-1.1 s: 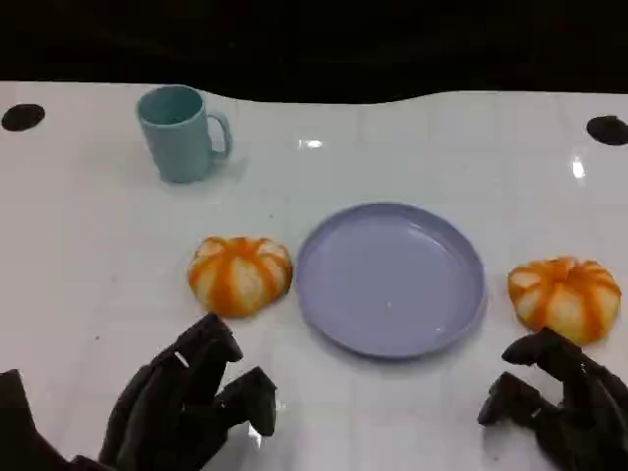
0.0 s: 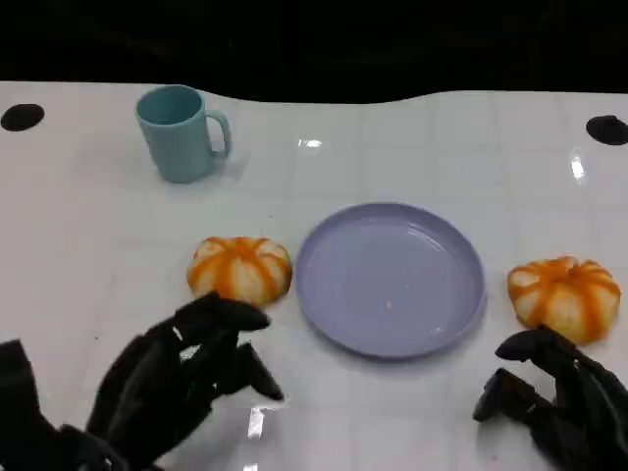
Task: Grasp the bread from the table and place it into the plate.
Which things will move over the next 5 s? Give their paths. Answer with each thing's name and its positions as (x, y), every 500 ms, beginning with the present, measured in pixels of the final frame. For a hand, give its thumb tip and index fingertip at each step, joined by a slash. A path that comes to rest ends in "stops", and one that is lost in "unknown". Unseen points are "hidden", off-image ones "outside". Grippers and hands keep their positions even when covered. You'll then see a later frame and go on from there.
orange striped bread bun: (239, 276) (239, 276) (239, 276) (239, 276) (239, 276) (240, 274) (242, 273) (242, 247) (293, 207) (384, 210) (391, 258)
left robot hand: (281, 397)/(268, 322) (265, 367)/(275, 273) (249, 337)/(282, 224) (247, 326)/(282, 219) (249, 320)/(280, 225) (247, 310)/(271, 238) (245, 301)/(275, 242) (245, 278)/(268, 222) (292, 240)/(315, 183) (375, 243)/(407, 190) (383, 282)/(426, 228)

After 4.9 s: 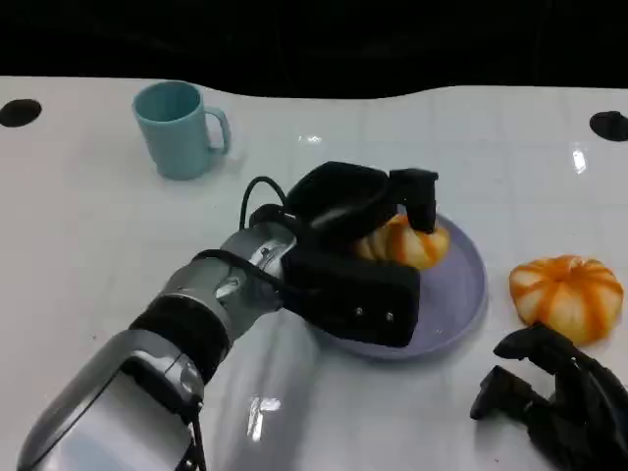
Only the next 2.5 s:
orange striped bread bun: (396, 247) (369, 301) stops
left robot hand: (385, 279)/(425, 230) (375, 297)/(429, 220) (396, 255)/(426, 176) (286, 267)/(360, 197) (283, 342)/(295, 266) (280, 402)/(242, 321)

